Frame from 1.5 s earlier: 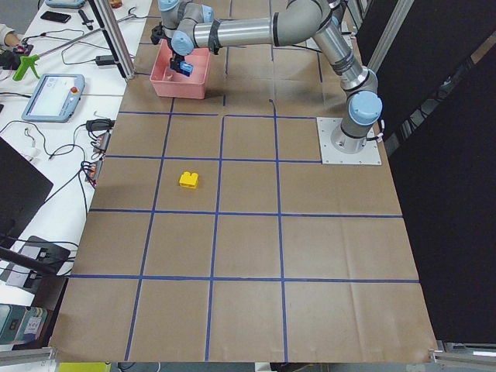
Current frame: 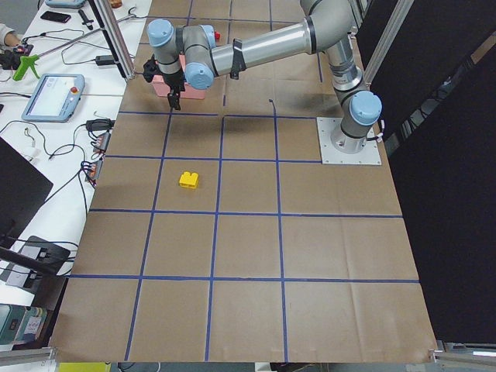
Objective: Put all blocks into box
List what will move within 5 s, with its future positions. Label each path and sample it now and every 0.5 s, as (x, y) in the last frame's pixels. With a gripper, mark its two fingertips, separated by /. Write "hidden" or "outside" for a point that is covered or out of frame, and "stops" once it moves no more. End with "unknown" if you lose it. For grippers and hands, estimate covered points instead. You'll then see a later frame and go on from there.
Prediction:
yellow block: (189, 180) (189, 180) (189, 180) (189, 180) (189, 180) (188, 174) (185, 146) (182, 119) (179, 91) (177, 67) (174, 69)
green block: hidden hidden hidden (186, 47) (185, 61) (185, 67) stops
left gripper: (177, 109)/(174, 104) (176, 133)/(178, 124) (176, 157)/(182, 145) (176, 181)/(186, 166) (180, 189)/(189, 173) (182, 186)/(189, 170) (181, 157)/(186, 144) (181, 129)/(183, 118) (180, 102)/(181, 92) (178, 78)/(179, 69) (180, 72)/(181, 63)
right gripper: outside outside outside (185, 53)/(187, 46) (185, 50)/(187, 42) (187, 47)/(189, 38) (196, 40)/(198, 32) (205, 33)/(207, 25) (211, 32)/(212, 25) (212, 37)/(213, 31) (212, 38)/(213, 32)

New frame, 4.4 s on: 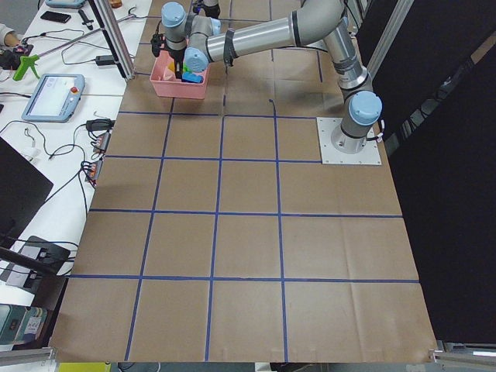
yellow block: (177, 67) (175, 68) (168, 77) (165, 80) stops
red block: hidden hidden hidden hidden hidden (186, 49) (183, 56) (178, 69) (175, 77) stops
left gripper: (178, 78)/(179, 69) (180, 73)/(180, 64) (184, 62)/(184, 54) (199, 58)/(197, 51) (216, 61)/(214, 54) (217, 70)/(217, 58) (217, 73)/(218, 59) (215, 70)/(216, 57) (214, 68)/(215, 55) (212, 66)/(214, 54) (211, 64)/(213, 53)
right gripper: (212, 37)/(213, 31) (212, 38)/(213, 32) outside outside outside (187, 54)/(188, 46) (188, 48)/(189, 41) (189, 37)/(190, 29) (190, 30)/(192, 22) outside outside

